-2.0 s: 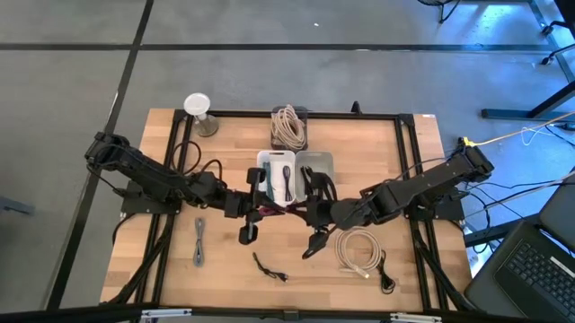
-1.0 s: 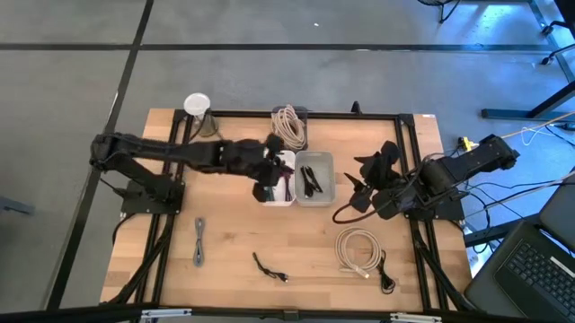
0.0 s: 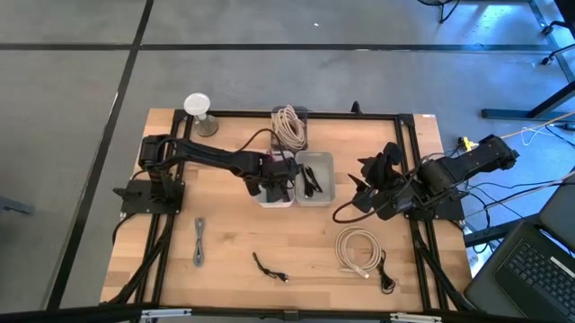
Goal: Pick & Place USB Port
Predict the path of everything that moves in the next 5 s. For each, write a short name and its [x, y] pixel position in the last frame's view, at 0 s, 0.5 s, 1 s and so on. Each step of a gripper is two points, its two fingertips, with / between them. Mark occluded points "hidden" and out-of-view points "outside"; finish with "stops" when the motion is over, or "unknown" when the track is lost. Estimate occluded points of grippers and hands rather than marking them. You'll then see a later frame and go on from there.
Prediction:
robot's left gripper: [281, 180]/[281, 180] [284, 180]/[281, 181] [287, 175]/[284, 177] [248, 185]/[249, 189] [222, 210]/[225, 214] [208, 234]/[212, 239] [227, 254]/[228, 261] [250, 253]/[246, 261] [253, 245]/[250, 253] [252, 251]/[249, 258] [260, 255]/[256, 261]
robot's right gripper: [350, 175]/[359, 160] [349, 175]/[359, 161] [350, 175]/[360, 161] [357, 184]/[366, 171] stops

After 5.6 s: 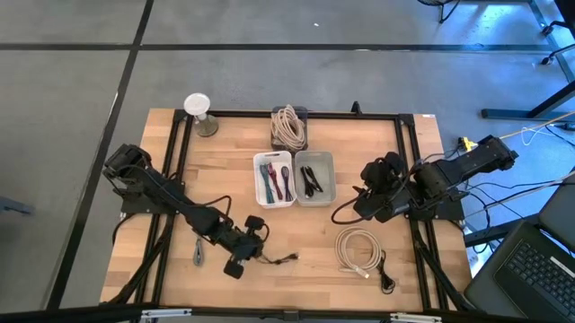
black USB cable: [277, 258] [297, 239] [313, 224] [314, 224] [314, 222] [318, 218] [324, 205] [317, 181] hidden hidden hidden
robot's left gripper: [261, 254]/[261, 255] [293, 228]/[293, 228] [302, 218]/[302, 218] [301, 214]/[301, 214] [303, 214]/[303, 214] [304, 217]/[304, 217] [304, 217]/[303, 221] [302, 207]/[300, 219] [299, 216]/[298, 226] [297, 221]/[295, 232] [296, 221]/[295, 231]
robot's right gripper: [354, 187]/[363, 174] [334, 211]/[337, 195] [325, 226]/[327, 210] [325, 232]/[327, 216] [325, 232]/[327, 216] [327, 226]/[327, 222] [326, 212]/[326, 211] [323, 185]/[324, 184] [320, 163]/[321, 163] [319, 180]/[320, 179] [316, 181]/[323, 178]

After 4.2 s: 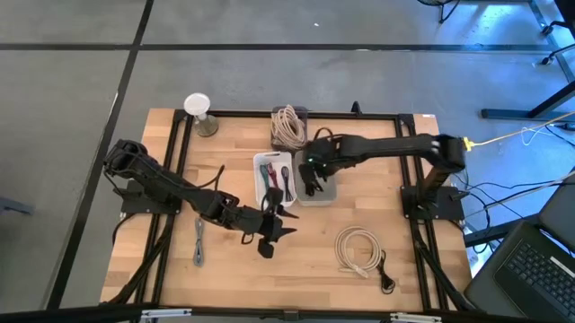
coiled white cable: [358, 251] [358, 251] [358, 251] [358, 251] [358, 251] [358, 251] [358, 251] [360, 247] [347, 207] [330, 158] [313, 118]
robot's left gripper: [299, 218]/[297, 229] [297, 222]/[295, 232] [296, 221]/[295, 231] [294, 225]/[293, 235] [295, 225]/[293, 235] [295, 225]/[293, 235] [295, 225]/[293, 235] [295, 225]/[293, 235] [287, 226]/[285, 236] [282, 223]/[280, 233] [277, 218]/[277, 228]
robot's right gripper: [319, 170]/[320, 169] [318, 180]/[321, 179] [315, 175]/[323, 171] [350, 232]/[355, 224] [357, 264]/[361, 255] [356, 272]/[360, 263] [355, 274]/[358, 265] [358, 266]/[359, 264] [346, 233]/[347, 231] [327, 175]/[328, 173] [309, 137]/[310, 135]

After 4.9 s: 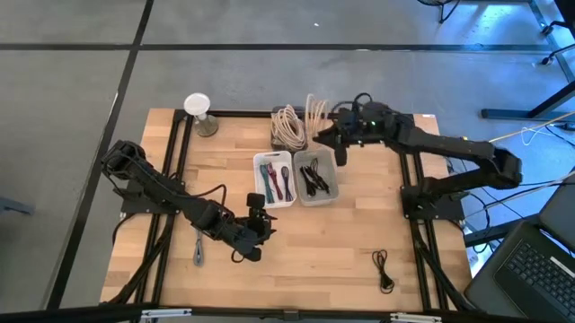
coiled white cable: [316, 119] [301, 115] [295, 120] [292, 122] stops
robot's left gripper: [277, 219]/[276, 229] [277, 217]/[277, 227] [277, 217]/[277, 227] [277, 217]/[277, 227] [277, 218]/[277, 227] [277, 218]/[277, 228] [277, 219]/[277, 229] [270, 228]/[270, 237] [216, 234]/[222, 241] [197, 235]/[205, 240] [199, 239]/[205, 244]
robot's right gripper: [313, 138]/[314, 136] [299, 126]/[299, 125] [296, 129]/[296, 127] [291, 138]/[291, 137] [290, 139]/[291, 135] [290, 136]/[292, 130] [297, 135]/[302, 128] [324, 159]/[329, 148] [346, 180]/[351, 170] stops

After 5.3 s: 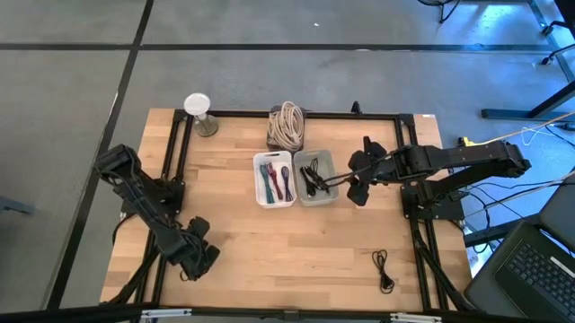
gray cable: hidden hidden hidden hidden [245, 205] [271, 168] [274, 168] [278, 179] [281, 182] stops
robot's left gripper: [196, 242]/[201, 245] [191, 246]/[197, 250] [191, 242]/[200, 248] [200, 245]/[201, 246] [240, 218]/[241, 219] [272, 168]/[271, 169] [277, 166]/[276, 166] [274, 178]/[273, 178] [277, 181]/[276, 182] [287, 182]/[284, 184] [282, 162]/[280, 166]

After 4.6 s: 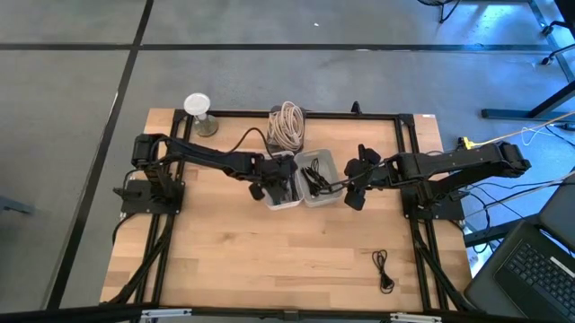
robot's left gripper: [287, 180]/[284, 183] [277, 162]/[276, 167] [245, 205]/[246, 209] [252, 224]/[251, 230] [253, 228]/[253, 229] [245, 209]/[245, 210] [248, 194]/[248, 194] [239, 186]/[239, 186] [233, 182]/[233, 182] stops
robot's right gripper: [343, 185]/[347, 174] [354, 193]/[359, 183] [375, 230]/[383, 222] [381, 260]/[390, 253] [383, 277]/[391, 271] [380, 277]/[389, 271] [381, 278]/[390, 272] [379, 277]/[388, 271] [380, 273]/[382, 272] [379, 273]/[383, 270] [376, 276]/[381, 272]

